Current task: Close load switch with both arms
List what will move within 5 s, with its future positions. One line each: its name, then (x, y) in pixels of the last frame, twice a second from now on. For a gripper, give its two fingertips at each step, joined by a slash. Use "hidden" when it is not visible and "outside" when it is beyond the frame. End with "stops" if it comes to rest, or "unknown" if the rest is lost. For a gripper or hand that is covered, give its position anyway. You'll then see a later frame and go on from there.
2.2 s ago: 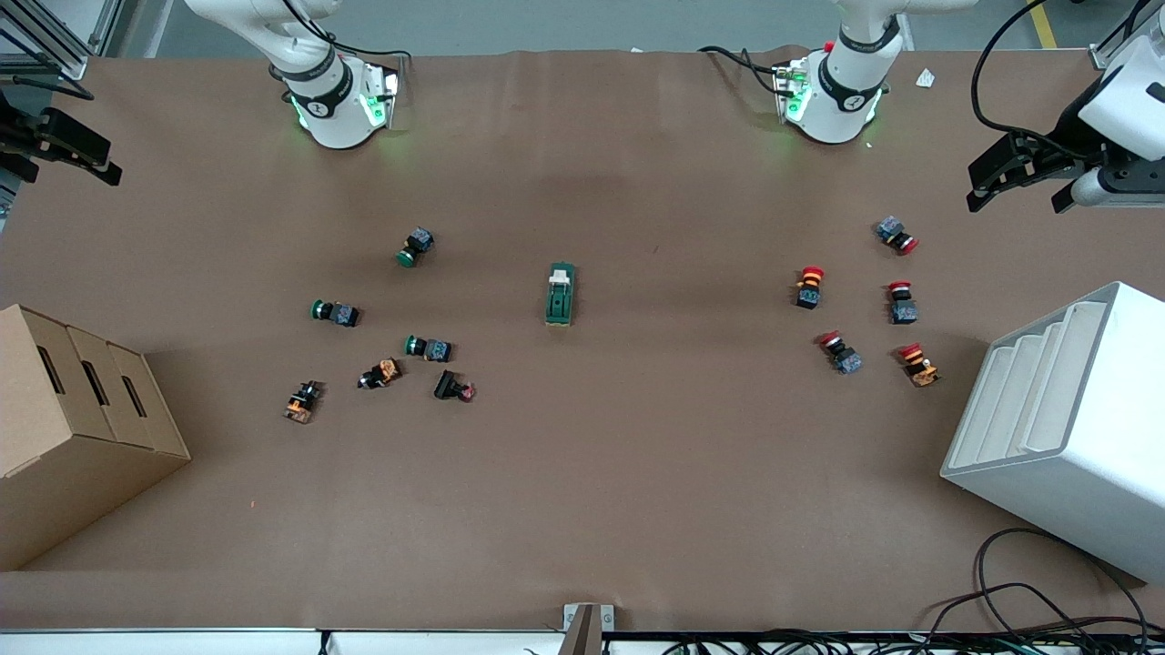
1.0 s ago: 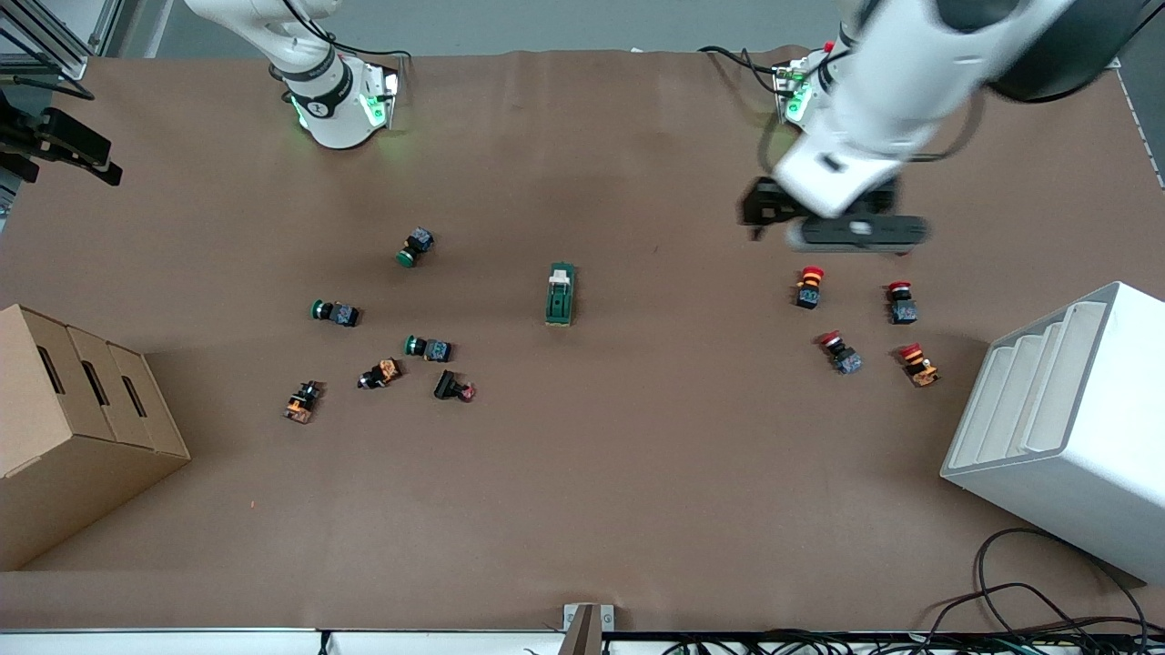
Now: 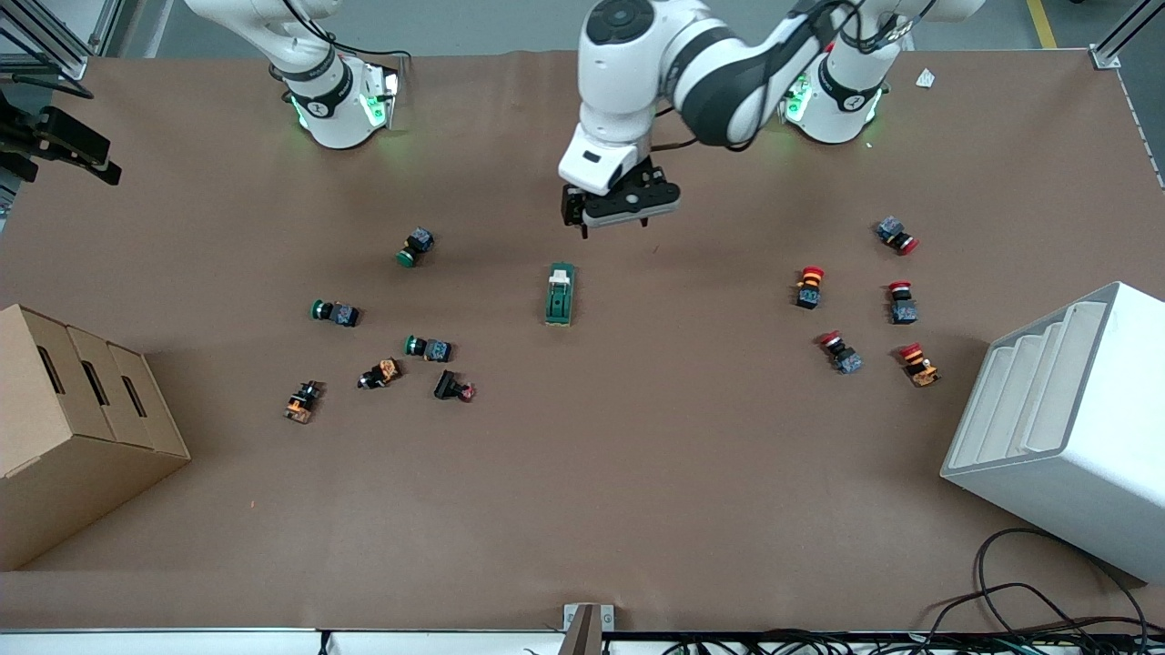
robot's left gripper: (585, 234)/(639, 223) (553, 232)/(602, 219) (539, 233)/(583, 229) (543, 242)/(587, 243) (544, 252)/(588, 256) (549, 261)/(591, 265) stops
robot's right gripper: (37, 175)/(115, 178) (62, 202)/(136, 204) (119, 233)/(184, 247) (273, 239)/(322, 270) (423, 271)/(461, 307) (509, 279)/(541, 311) (528, 285)/(558, 313) (541, 275)/(572, 299) (550, 272)/(581, 295) stops

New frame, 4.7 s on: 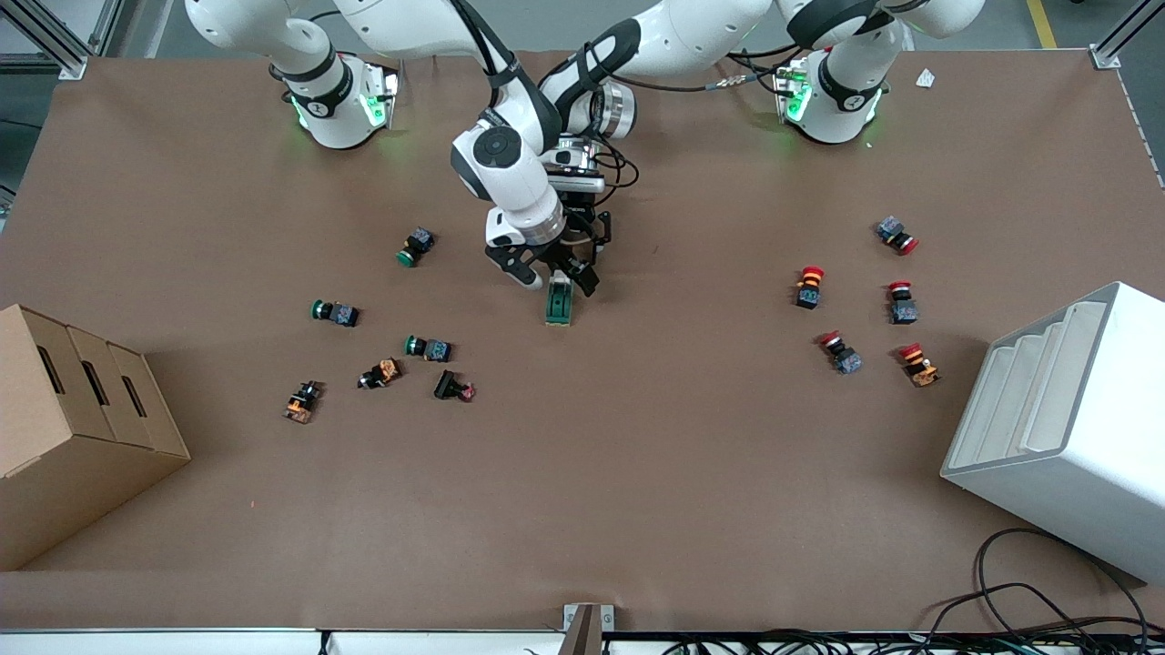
white load switch lever: (559, 277) (559, 281) (557, 292) (555, 298) hidden hidden hidden hidden (557, 317) stops
robot's right gripper: (558, 270)/(590, 292) (558, 274)/(589, 296) (559, 286)/(590, 311) (554, 294)/(584, 321) (550, 302)/(580, 329) (554, 313)/(584, 341) (557, 318)/(586, 346) (558, 320)/(587, 348) (523, 334)/(556, 363) (357, 331)/(405, 349) (196, 300)/(255, 307)

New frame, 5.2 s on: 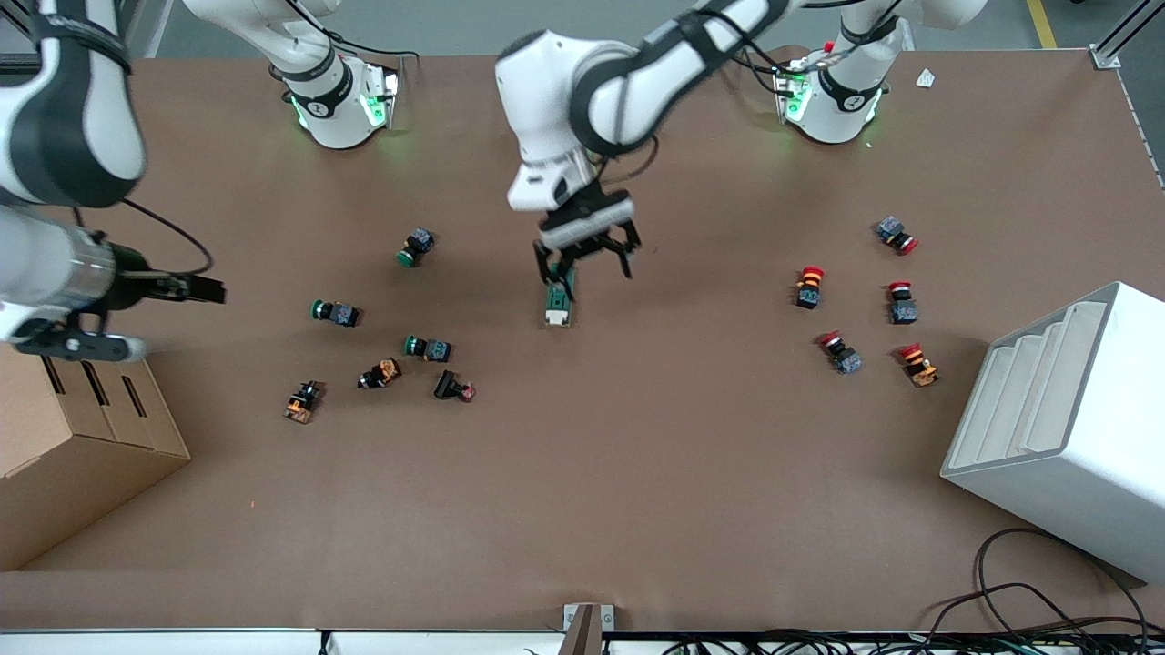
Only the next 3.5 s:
robot's left gripper: (572, 298)/(624, 277) (676, 383)/(730, 351) (764, 399)/(823, 370) (872, 324)/(944, 306) (967, 269)/(1042, 264) (979, 230)/(1055, 232) (968, 207)/(1049, 208) (971, 210)/(1051, 211)
robot's right gripper: (158, 291)/(221, 296) (79, 280)/(145, 286) (69, 268)/(138, 273) (79, 263)/(148, 267) (69, 238)/(140, 241) (64, 213)/(134, 216) (44, 187)/(118, 190) (35, 182)/(110, 186)

